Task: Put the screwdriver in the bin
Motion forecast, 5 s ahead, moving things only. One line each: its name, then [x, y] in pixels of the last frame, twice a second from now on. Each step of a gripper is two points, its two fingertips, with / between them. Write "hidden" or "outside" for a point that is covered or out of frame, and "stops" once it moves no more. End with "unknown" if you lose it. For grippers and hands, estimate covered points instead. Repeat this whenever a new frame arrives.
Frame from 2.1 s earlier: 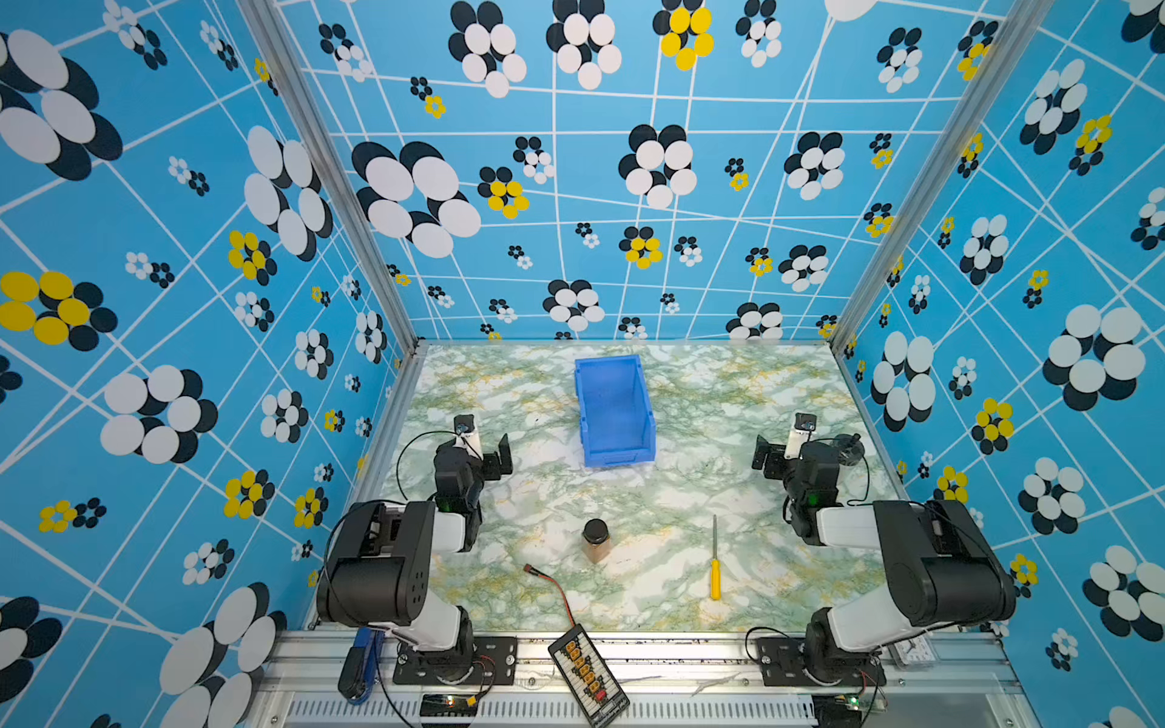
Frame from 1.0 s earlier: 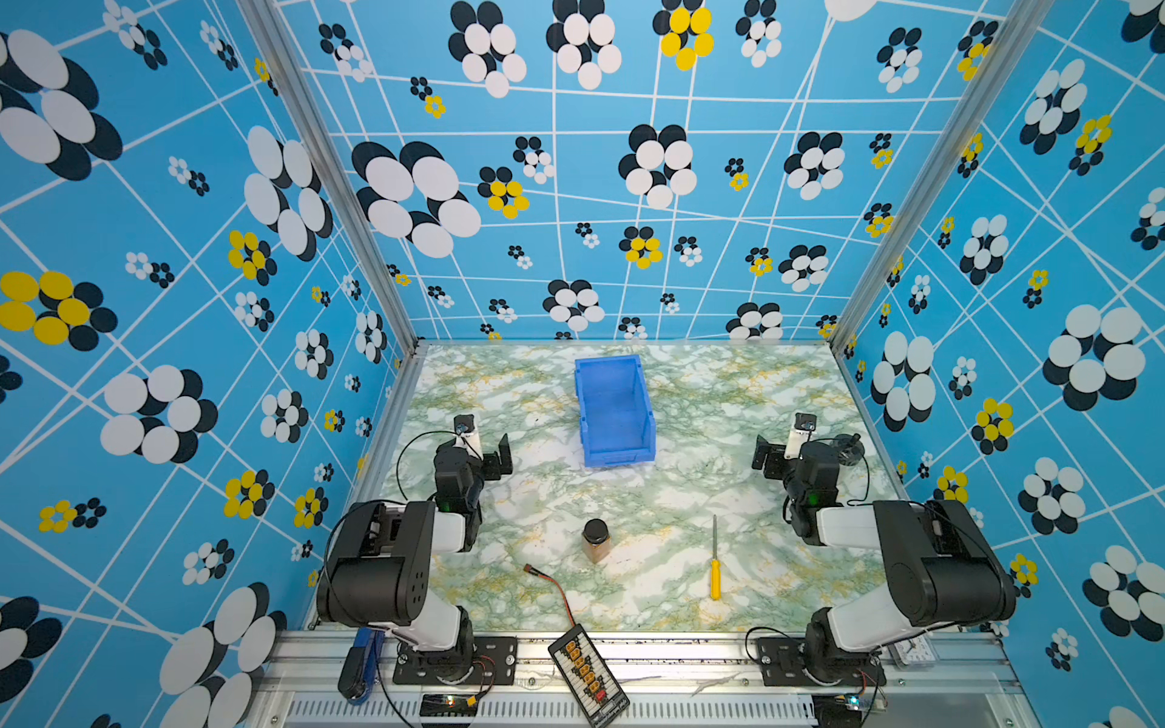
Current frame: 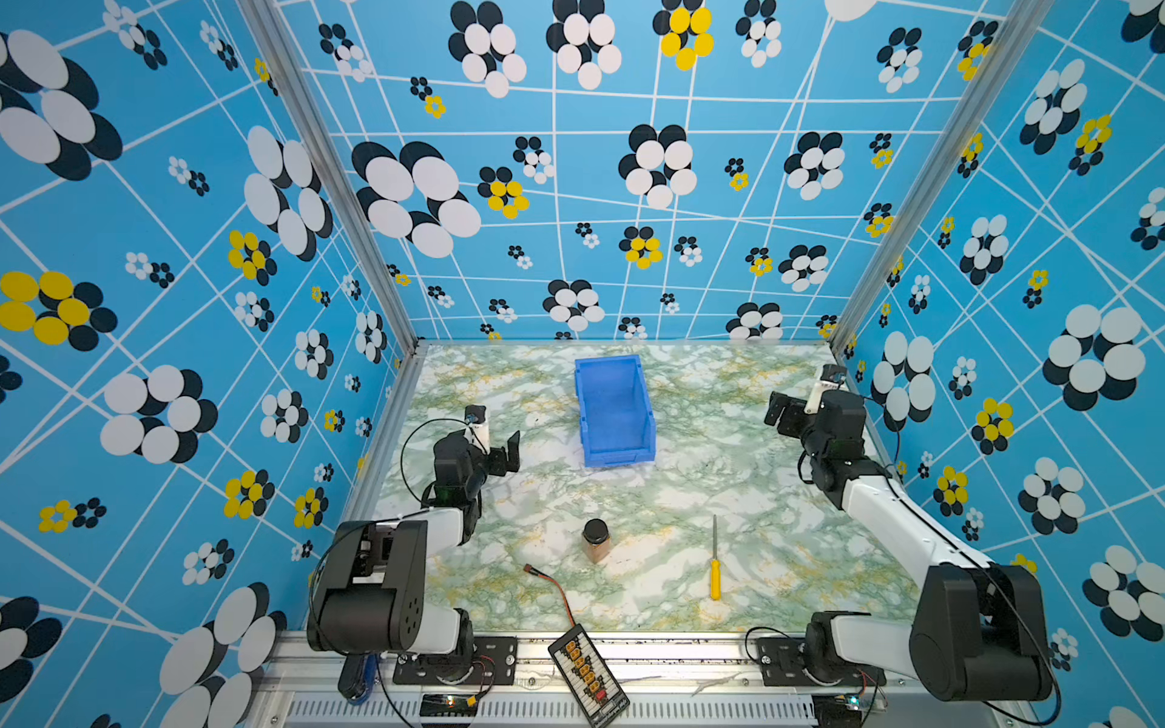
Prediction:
yellow-handled screwdriver: [715, 561] [715, 561] [715, 561] [715, 561] [716, 561] [721, 561] [703, 523] [677, 471] [650, 427] [619, 397] [609, 404]
left gripper: [513, 439]/[519, 433] [515, 398]/[521, 395] [518, 370]/[521, 370] [522, 372]/[526, 372] [522, 373]/[526, 373] [522, 373]/[526, 373] [522, 373]/[526, 373] [522, 373]/[526, 373] [523, 375]/[527, 375] [524, 380]/[528, 380] [529, 382]/[533, 382]
right gripper: [770, 395]/[777, 395] [745, 450]/[760, 448] [710, 549]/[735, 549] [702, 572]/[730, 572] [708, 575]/[733, 575] [717, 575]/[728, 575] [699, 538]/[710, 538] [674, 487]/[685, 487] [647, 443]/[658, 442] [617, 412]/[628, 410] [607, 418]/[618, 416]

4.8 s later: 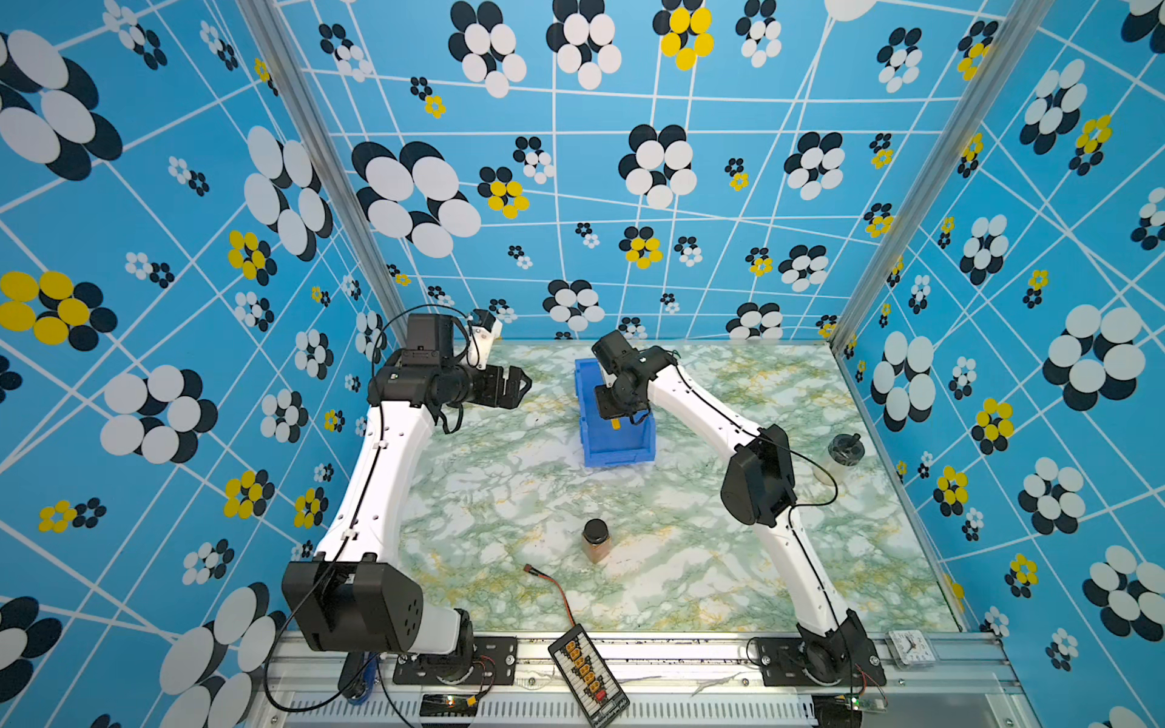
yellow-handled screwdriver: [610, 400] [608, 412] [607, 421] stops
left gripper: [528, 382]/[531, 382] [531, 382]/[535, 382] [534, 382]/[538, 382] [531, 378]/[535, 377] [503, 357]/[509, 354] [491, 378]/[498, 374] [498, 421]/[504, 417] [502, 442]/[508, 436] stops
right gripper: [608, 415]/[619, 413] [605, 425]/[616, 423] [602, 429]/[616, 427] [612, 414]/[631, 412] [668, 361]/[685, 361] [712, 362]/[727, 362] [740, 390]/[754, 391] [754, 419]/[766, 422] [767, 427]/[776, 432] [760, 437]/[769, 443] [758, 437]/[767, 443]

